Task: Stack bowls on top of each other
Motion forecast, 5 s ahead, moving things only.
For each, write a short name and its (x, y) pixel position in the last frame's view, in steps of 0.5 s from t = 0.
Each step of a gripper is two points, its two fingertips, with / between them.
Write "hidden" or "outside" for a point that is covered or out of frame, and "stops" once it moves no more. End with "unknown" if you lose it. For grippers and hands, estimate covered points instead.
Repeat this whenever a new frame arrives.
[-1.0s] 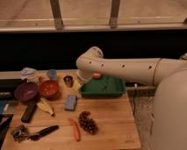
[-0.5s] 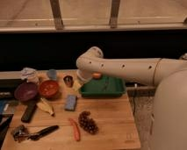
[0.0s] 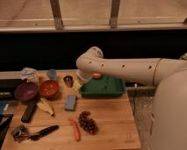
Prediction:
robot's right gripper: (75, 90)/(86, 79) (75, 90)/(86, 79) (73, 89)/(84, 78) (65, 86)/(75, 74) (61, 87)/(70, 75) (61, 87)/(70, 76) (47, 88)/(55, 77) (44, 93)/(50, 81) (46, 93)/(53, 81) (47, 89)/(54, 78) (51, 90)/(57, 80)

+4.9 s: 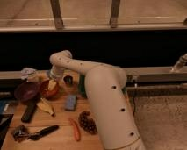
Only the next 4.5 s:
red bowl: (49, 89) (49, 89) (52, 94) (51, 90) (40, 86) (27, 85) (22, 88) (23, 89) (25, 90) (26, 90)
robot's right gripper: (50, 90)/(56, 79) (52, 91)/(56, 85) (55, 89)/(56, 88) (55, 84)/(55, 84) (43, 78)/(44, 77) (27, 78)/(28, 77) (20, 84)/(22, 78) (21, 87)/(25, 75) (22, 87)/(27, 75) (25, 82)/(30, 68)

